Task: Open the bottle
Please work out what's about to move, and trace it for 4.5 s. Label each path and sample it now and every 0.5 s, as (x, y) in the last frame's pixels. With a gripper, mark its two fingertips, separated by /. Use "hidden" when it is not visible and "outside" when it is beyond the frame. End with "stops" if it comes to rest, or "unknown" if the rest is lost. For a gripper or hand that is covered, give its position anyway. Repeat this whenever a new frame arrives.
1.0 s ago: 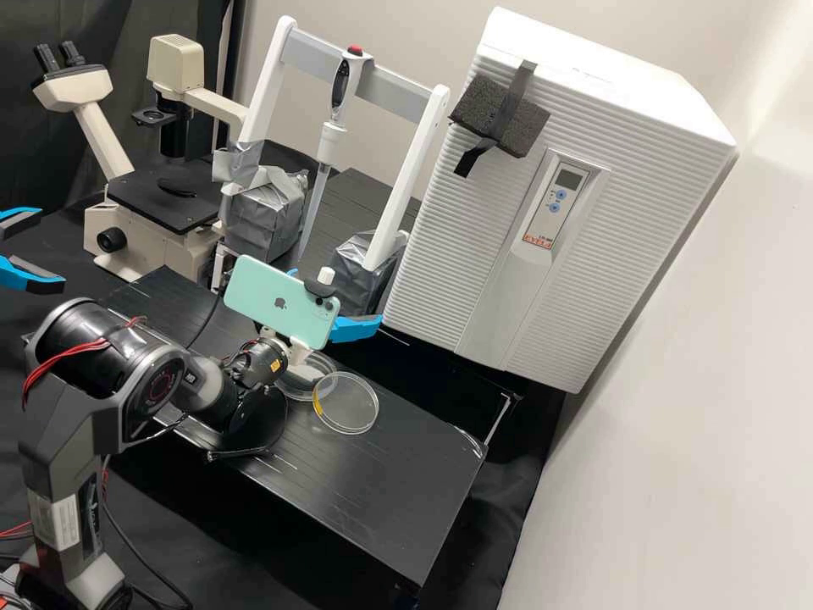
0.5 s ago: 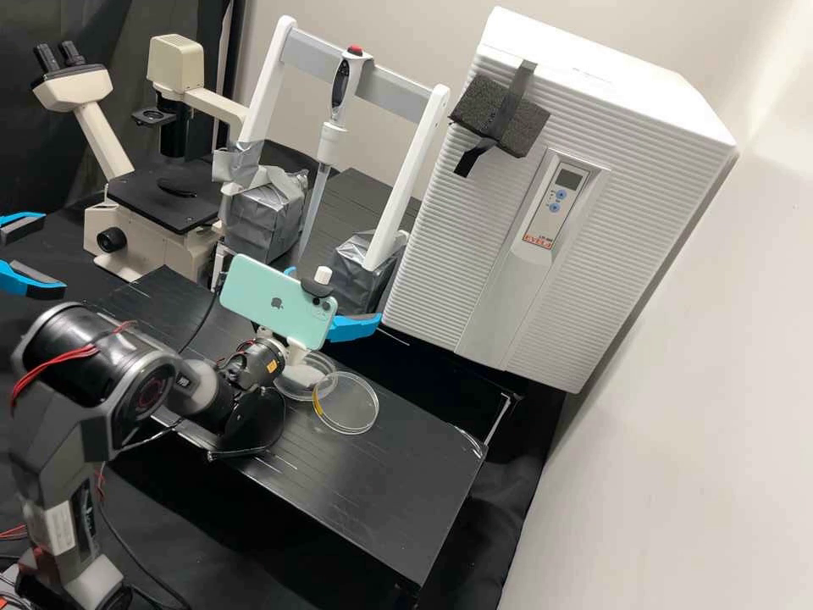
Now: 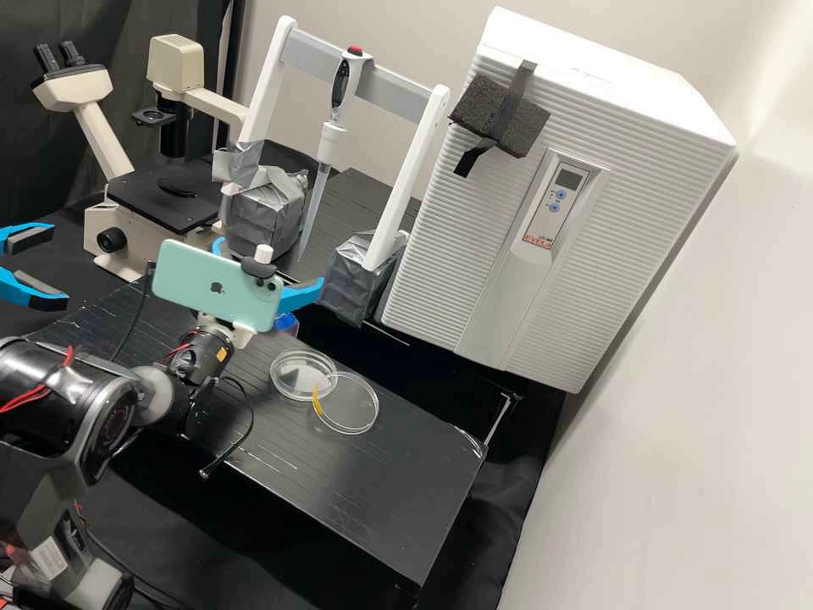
white bottle cap: hidden (273, 297) (273, 297) (273, 297) (273, 297) (273, 297) (270, 295) (270, 295) (274, 290) (276, 280)
robot's left gripper: (59, 299)/(47, 231) (58, 295)/(42, 228) (61, 297)/(46, 231) (62, 298)/(47, 233) (63, 295)/(46, 232) (63, 295)/(46, 232) (64, 293)/(46, 230) (66, 293)/(48, 230) (69, 291)/(48, 227) (69, 284)/(43, 223)
robot's right gripper: (324, 286)/(211, 239) (305, 301)/(194, 261) (272, 288)/(243, 278) (275, 293)/(246, 282) (276, 293)/(247, 282) (281, 295)/(252, 284) (289, 286)/(260, 274) (275, 288)/(244, 276) (232, 319)/(199, 311) (232, 329)/(199, 321)

